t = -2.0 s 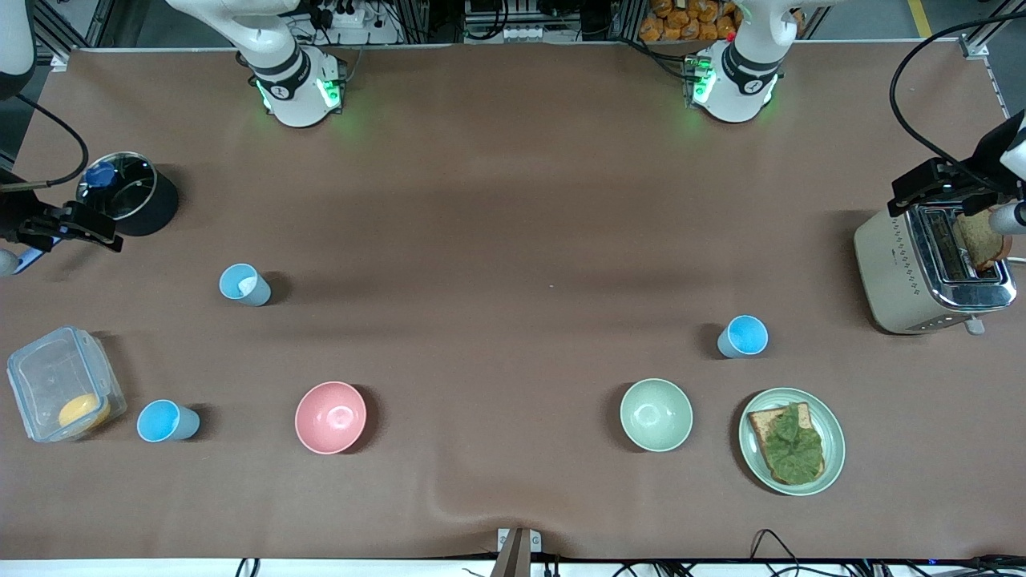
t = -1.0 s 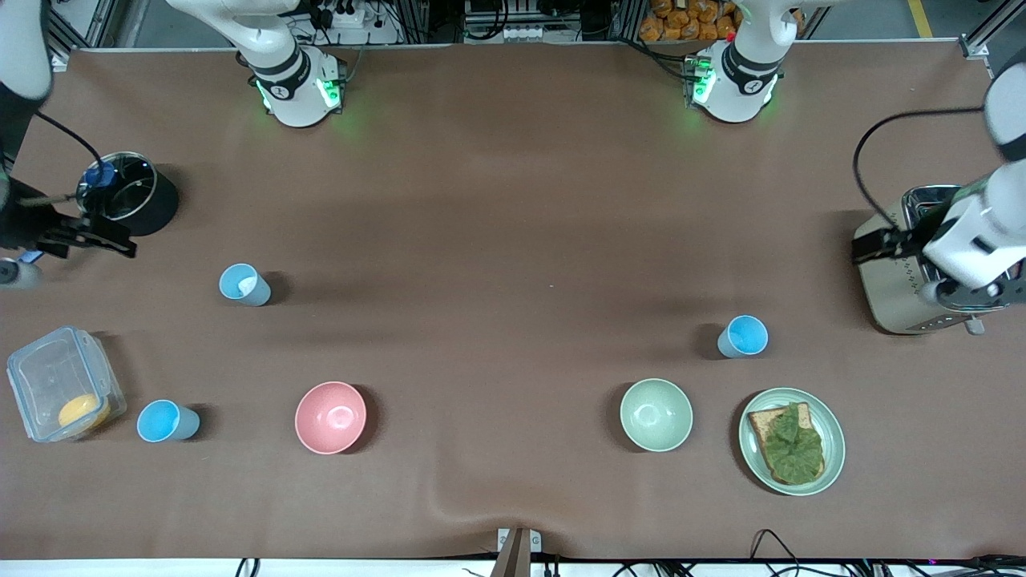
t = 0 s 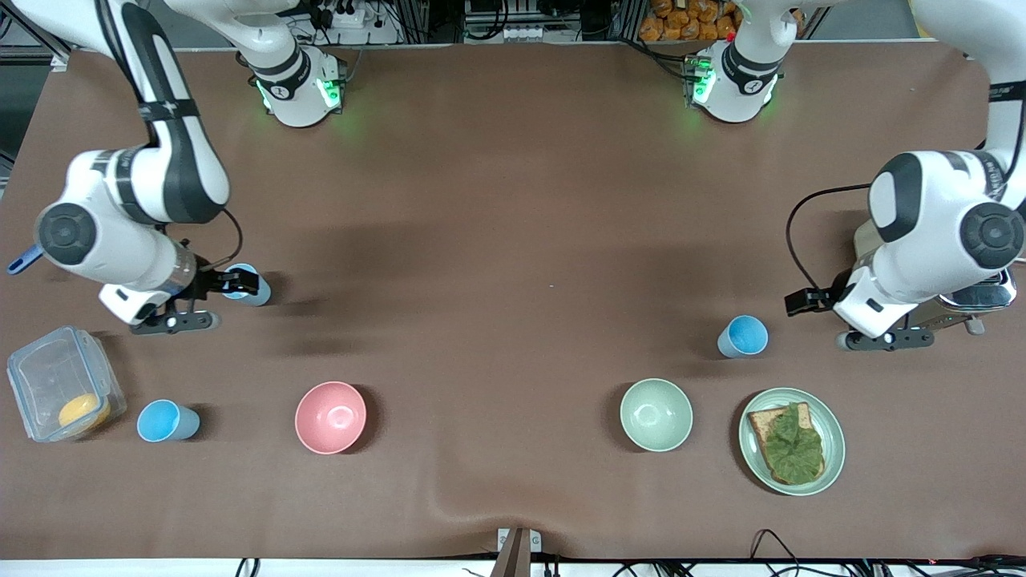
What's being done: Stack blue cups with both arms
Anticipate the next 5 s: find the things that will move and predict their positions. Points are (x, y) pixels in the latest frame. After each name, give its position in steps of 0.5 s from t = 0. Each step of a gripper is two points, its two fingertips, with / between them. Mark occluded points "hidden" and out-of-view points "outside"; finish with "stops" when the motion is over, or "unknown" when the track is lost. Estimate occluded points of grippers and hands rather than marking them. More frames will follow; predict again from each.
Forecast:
blue cup with white contents: (244, 284) (246, 284) (247, 284) (247, 284) (248, 283) (254, 281) (289, 279) (388, 269) hidden hidden hidden
empty blue cup: (742, 337) (742, 337) (742, 337) (742, 337) (743, 336) (745, 336) (747, 336) (750, 323) (744, 319) (754, 306) (759, 299)
robot's left gripper: (789, 313)/(838, 310) (765, 318)/(811, 315) (756, 323)/(801, 320) (753, 330)/(793, 327) (755, 333)/(777, 331) (763, 335)/(764, 335) (763, 338)/(764, 337) (773, 321)/(774, 321) (766, 316)/(767, 315) (777, 302)/(778, 302) (787, 294)/(789, 294)
robot's right gripper: (207, 295)/(254, 290) (226, 285)/(270, 280) (232, 281)/(275, 277) (238, 283)/(280, 279) (253, 281)/(277, 279) (261, 276)/(262, 276) (289, 277)/(290, 277) (413, 256)/(414, 256) (467, 266)/(468, 266) (481, 274)/(482, 274) (476, 277)/(503, 277)

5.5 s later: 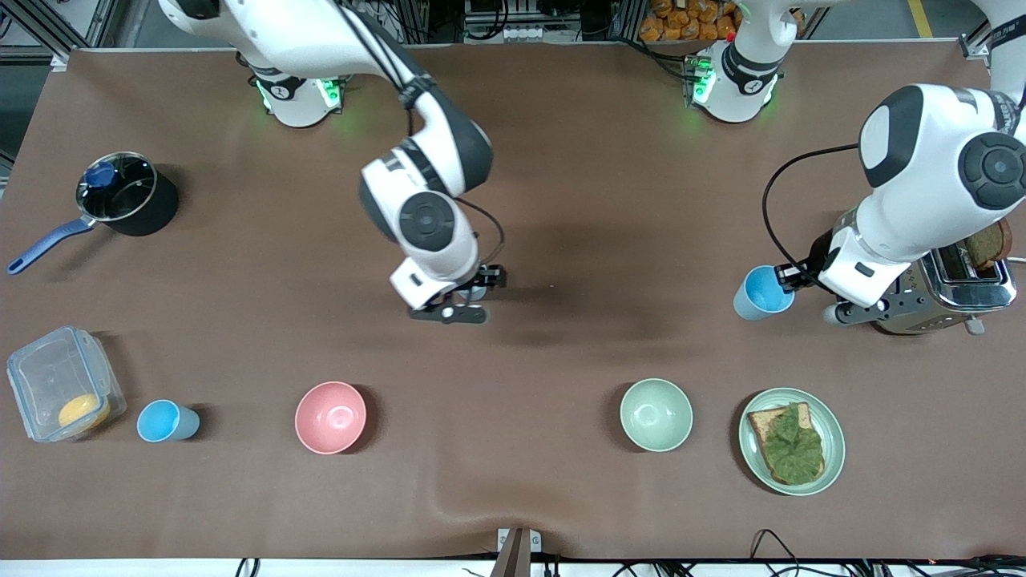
empty blue cup: (763, 293) (713, 273) (662, 253) (621, 235) (598, 229) (527, 230) (468, 254) (467, 266) stops
robot's left gripper: (785, 288)/(787, 288) (763, 273)/(765, 272) (686, 253)/(688, 253) (638, 226)/(640, 225) (623, 217)/(625, 217) (543, 214)/(544, 214) (486, 245)/(487, 244) (483, 251)/(484, 251) (482, 254)/(485, 253) (506, 295)/(544, 282) (646, 286)/(708, 277)
robot's right gripper: (441, 283)/(488, 286) (356, 284)/(406, 287) (263, 287)/(317, 292) (151, 266)/(208, 264) (94, 228)/(155, 229) (81, 235)/(143, 237) (85, 236)/(146, 237) (87, 236)/(148, 237) stops

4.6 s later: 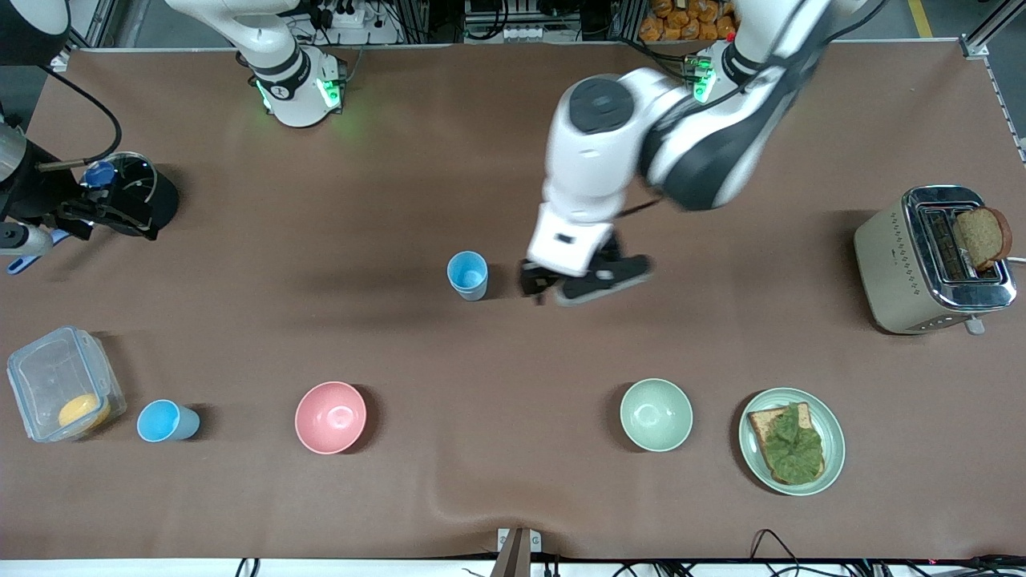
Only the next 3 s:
robot's left gripper: (538, 300)/(585, 284) (681, 285)/(744, 277) (770, 269)/(835, 259) (848, 240)/(916, 238) (866, 220)/(936, 219) (858, 209)/(928, 210) (874, 205)/(944, 204)

